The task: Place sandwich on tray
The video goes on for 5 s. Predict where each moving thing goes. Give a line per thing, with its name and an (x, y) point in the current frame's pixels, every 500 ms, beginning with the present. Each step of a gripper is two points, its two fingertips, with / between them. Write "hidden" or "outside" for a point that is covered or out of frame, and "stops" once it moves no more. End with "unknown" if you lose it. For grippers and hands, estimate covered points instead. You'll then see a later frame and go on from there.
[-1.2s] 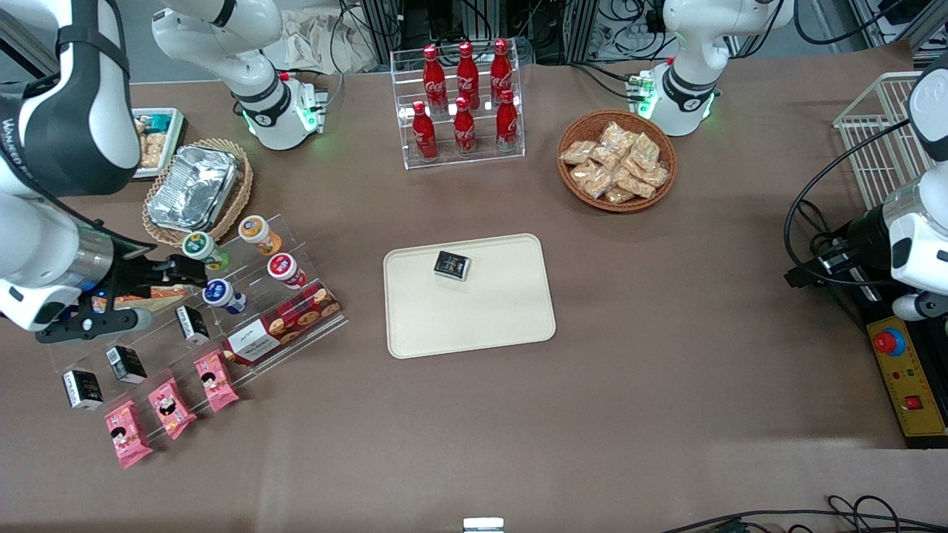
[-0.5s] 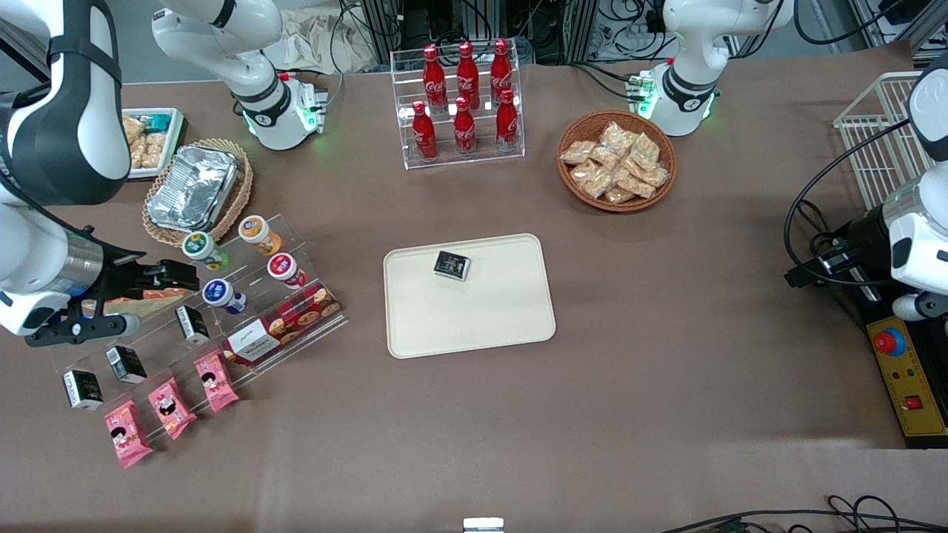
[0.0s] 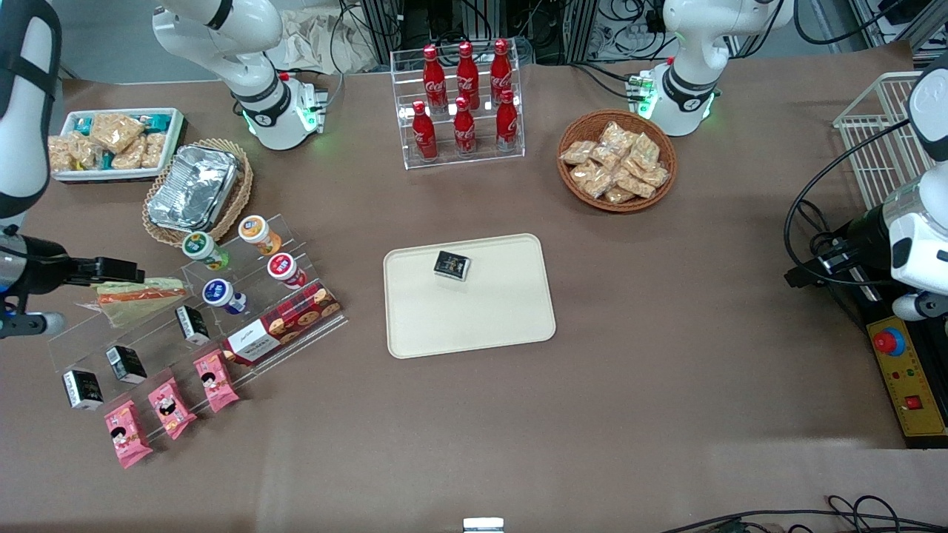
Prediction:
wrapped triangular sandwich: (138, 298) (138, 298) (138, 298) (138, 298) (138, 298) (138, 298) (138, 297) (124, 298) (102, 302) (158, 302) (261, 300)
gripper: (92, 279)/(141, 277) (72, 269)/(120, 270) (73, 264)/(114, 278) (68, 257)/(98, 283) (88, 268)/(108, 301) (99, 277)/(118, 310) (107, 284)/(120, 306) (102, 295)/(107, 303) (66, 297)/(71, 302) (95, 310)/(102, 311) (223, 292)/(232, 288)

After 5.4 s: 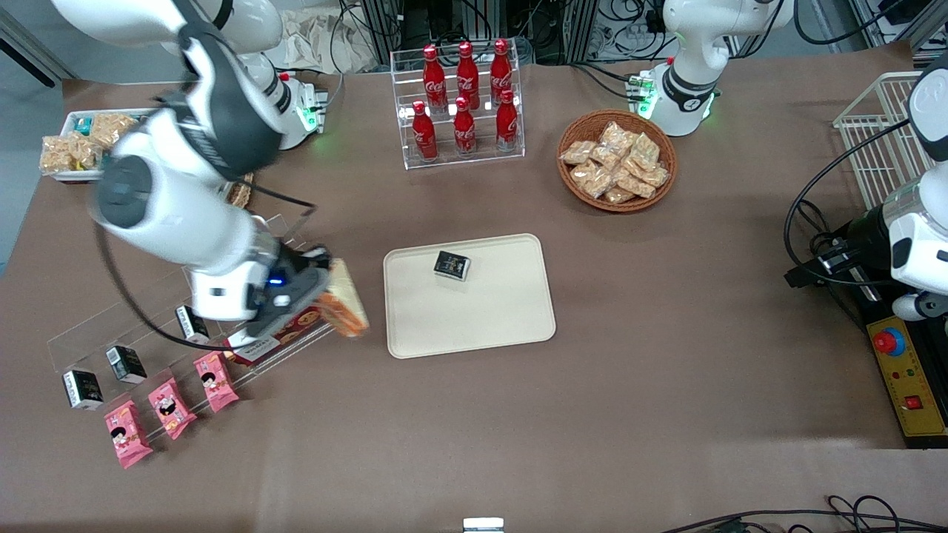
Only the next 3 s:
wrapped triangular sandwich: (341, 299) (455, 304) (467, 315) (467, 322) stops
gripper: (322, 298)/(329, 292) (430, 294)/(434, 287) (462, 312)/(464, 306) (465, 321)/(466, 313) (458, 335)/(469, 304) (401, 327)/(432, 291) (289, 303)/(340, 283)

